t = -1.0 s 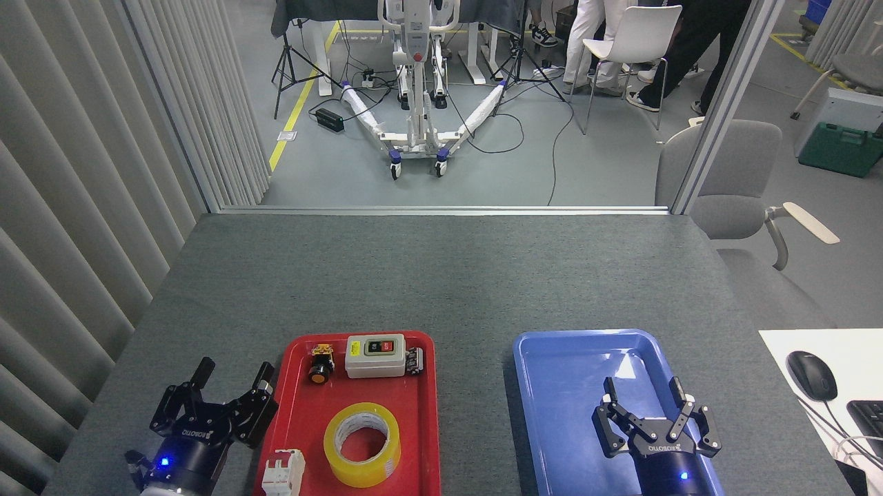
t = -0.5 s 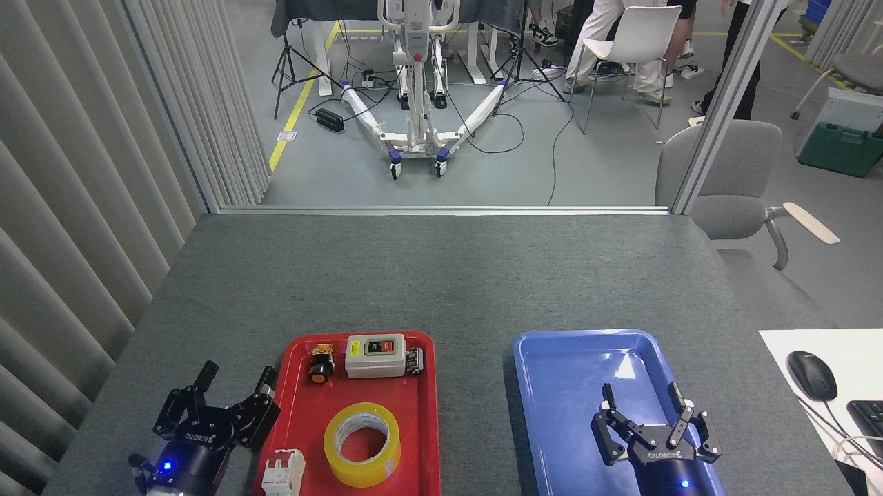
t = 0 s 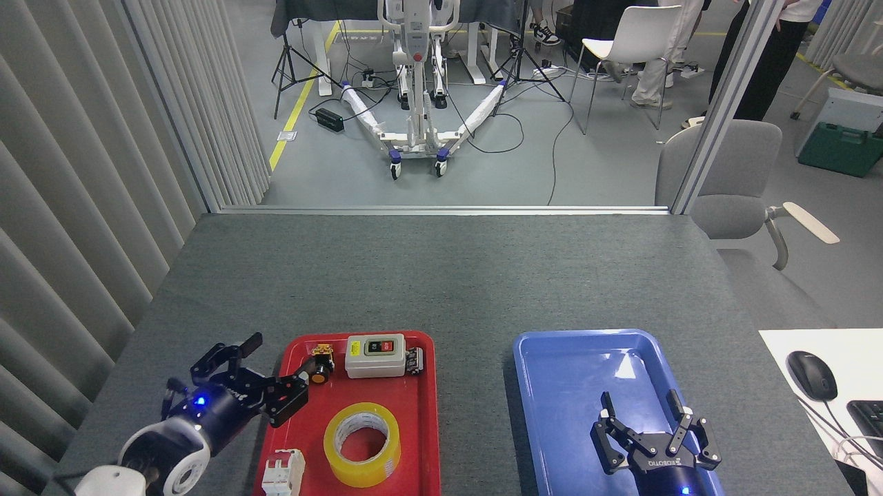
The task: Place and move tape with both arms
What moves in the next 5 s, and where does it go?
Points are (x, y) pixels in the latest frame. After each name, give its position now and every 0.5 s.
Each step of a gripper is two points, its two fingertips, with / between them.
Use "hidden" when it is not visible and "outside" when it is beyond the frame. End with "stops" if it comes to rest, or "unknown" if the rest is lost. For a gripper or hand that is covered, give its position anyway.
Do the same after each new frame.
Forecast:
yellow tape roll: (363, 445) (363, 445) (363, 445) (363, 445) (363, 449) (405, 424) (472, 415) (503, 422) (518, 424) (521, 426) (527, 436)
robot's left gripper: (268, 338)/(315, 361) (320, 363)/(348, 405) (320, 383)/(347, 424) (339, 406)/(364, 435) (344, 433)/(344, 433) (364, 421)/(364, 421) (466, 401)/(466, 401) (508, 408)/(508, 408) (511, 407)/(511, 407) (513, 409)/(513, 409) (516, 416)/(516, 416)
robot's right gripper: (668, 390)/(607, 393) (666, 391)/(605, 394) (660, 396)/(602, 398) (663, 392)/(605, 393) (678, 386)/(617, 385) (683, 385)/(622, 384) (684, 388)/(623, 387) (652, 408)/(599, 433) (635, 440)/(594, 492) (576, 459)/outside (544, 456)/outside

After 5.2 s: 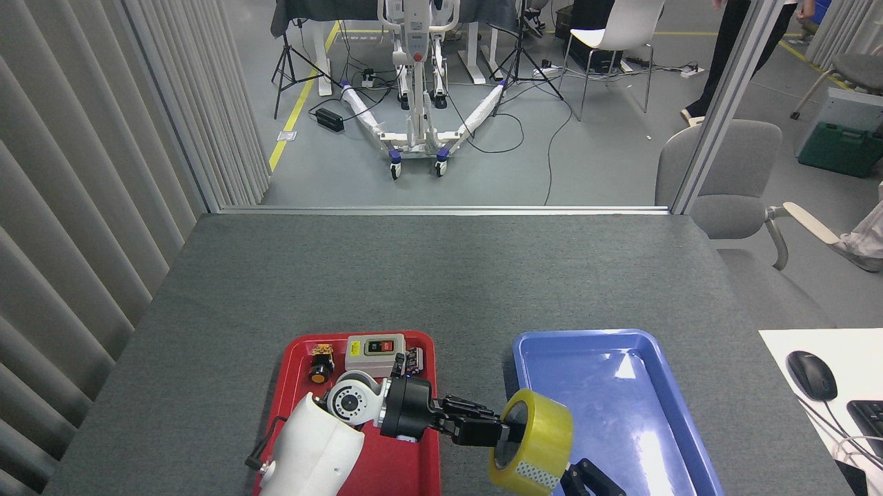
yellow tape roll: (531, 442) (542, 455) (594, 439) (671, 408) (643, 424) (625, 426) (614, 429) (613, 442) stops
robot's left gripper: (524, 428)/(524, 428) (506, 425)/(522, 441) (420, 361)/(436, 356) (324, 393)/(360, 398) (270, 396)/(324, 396) (246, 391)/(302, 390) (245, 363)/(307, 377) (241, 363)/(302, 374) (245, 363)/(304, 372) (249, 358)/(307, 366) (251, 356)/(309, 366)
robot's right gripper: (527, 457)/outside (503, 487)/(499, 494) (568, 450)/(566, 452) (640, 419)/(640, 419) (614, 423)/(614, 423) (607, 430)/(588, 431) (639, 430)/(588, 427) (658, 405)/(606, 398) (705, 373)/(645, 365) (701, 399)/(640, 389) (711, 402)/(651, 393)

